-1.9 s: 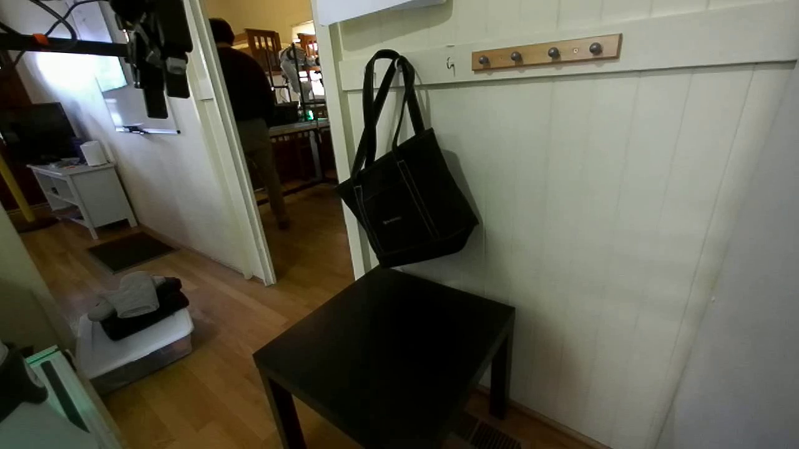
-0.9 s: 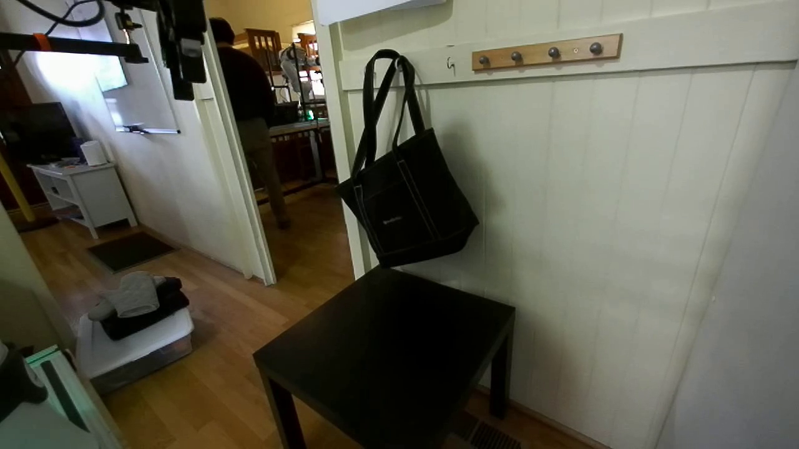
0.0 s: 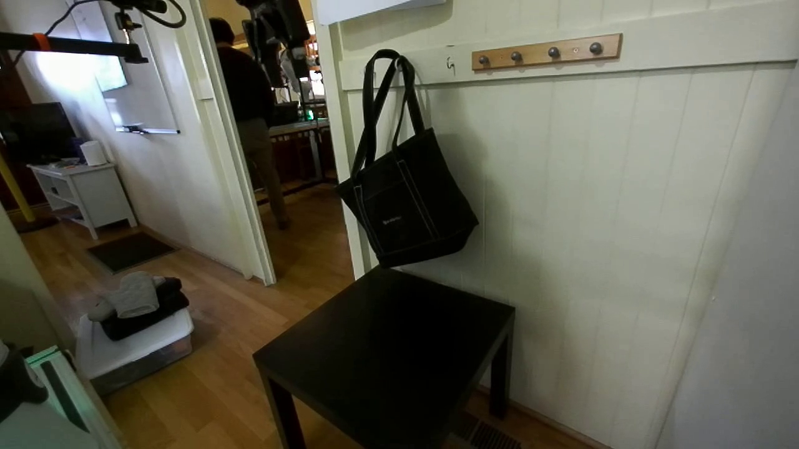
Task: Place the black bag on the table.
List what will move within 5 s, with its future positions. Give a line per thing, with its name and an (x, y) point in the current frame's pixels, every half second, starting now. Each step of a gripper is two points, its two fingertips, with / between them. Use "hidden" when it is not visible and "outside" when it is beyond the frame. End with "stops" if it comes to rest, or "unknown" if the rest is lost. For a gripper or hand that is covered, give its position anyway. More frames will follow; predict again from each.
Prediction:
gripper: (305, 78)/(281, 87) (307, 89)/(281, 97) (307, 87)/(281, 96) (350, 65)/(320, 80) (400, 59)/(369, 74) (411, 65)/(381, 78) (414, 66)/(384, 80) (425, 78)/(396, 89) (421, 92)/(392, 98) (419, 95)/(391, 99) (418, 103)/(399, 106)

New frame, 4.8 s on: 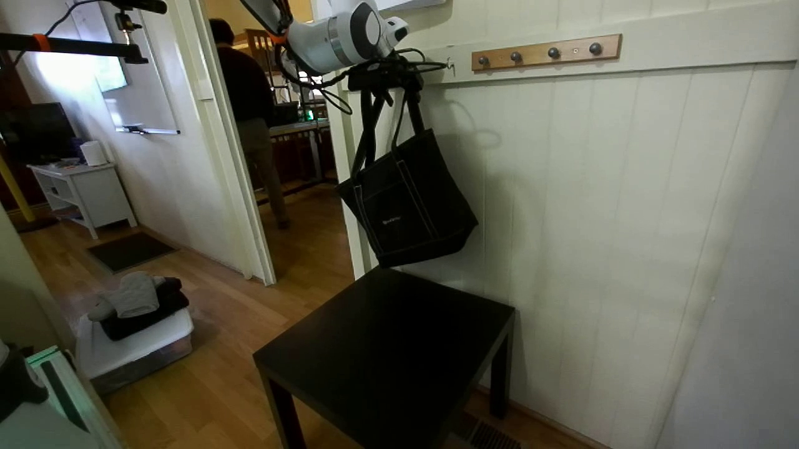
gripper: (419, 100)/(394, 104) (417, 102)/(407, 104) (414, 96)/(413, 97) (412, 86)/(411, 86) (411, 73)/(410, 74) (409, 56)/(408, 57) (408, 43)/(407, 44) (407, 33)/(406, 33) (408, 22)/(407, 23) (402, 38)/(401, 38) (398, 60)/(397, 60)

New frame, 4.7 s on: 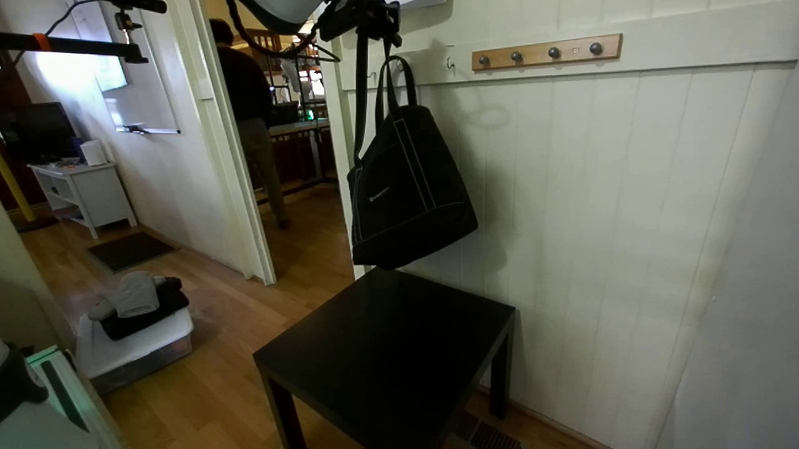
black tote bag: (406, 183) (405, 191) (405, 198) (402, 207) (396, 218) stops
gripper: (400, 43)/(399, 43) (398, 68)/(396, 69) (397, 85)/(396, 85) (397, 94)/(396, 94) (405, 96)/(390, 98) (412, 92)/(382, 94) (418, 96)/(388, 97) (431, 110)/(401, 112) (429, 116)/(398, 118) (426, 121)/(396, 123) (420, 127)/(405, 128)

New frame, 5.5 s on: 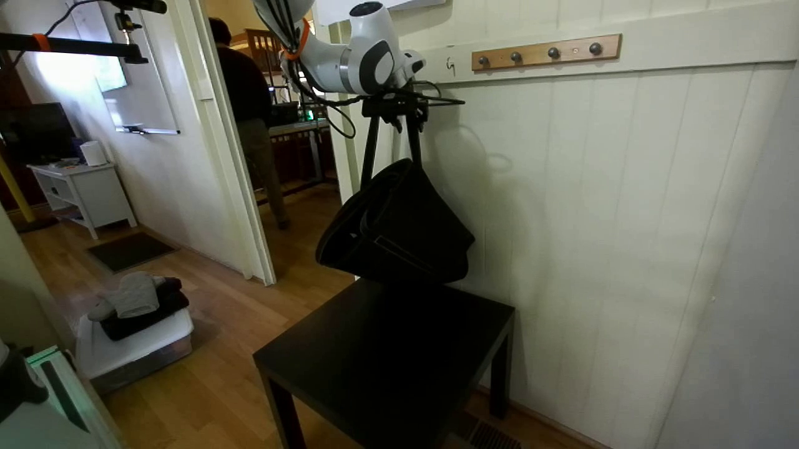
black tote bag: (396, 218) (395, 217) (394, 215) (393, 207) (393, 195) (395, 183) (396, 176) (403, 183) (398, 202) (398, 219) (407, 232)
gripper: (421, 130)/(402, 131) (418, 128)/(405, 130) (417, 123)/(413, 124) (412, 105)/(407, 106) (410, 83)/(406, 84) (408, 66)/(403, 67) (405, 55)/(401, 57) (402, 60)/(397, 61) (398, 78)/(393, 79) (404, 101)/(399, 101) (409, 117)/(404, 118)

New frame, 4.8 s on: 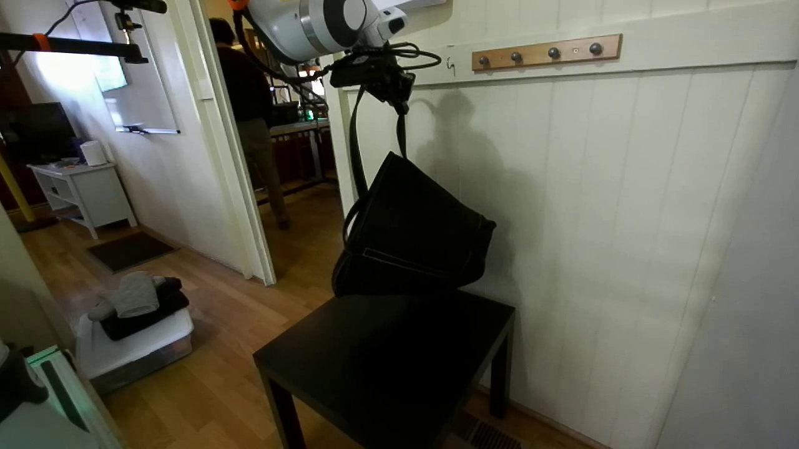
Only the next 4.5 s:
black tote bag: (407, 228) (408, 238) (407, 243) (397, 313) (393, 335) stops
gripper: (406, 112)/(402, 112) (409, 125)/(404, 125) (407, 132)/(402, 132) (415, 132)/(400, 132) (424, 124)/(395, 125) (408, 124)/(379, 123) (394, 125)/(364, 123) (381, 134)/(350, 131) (368, 139)/(338, 135) (359, 149)/(329, 143)

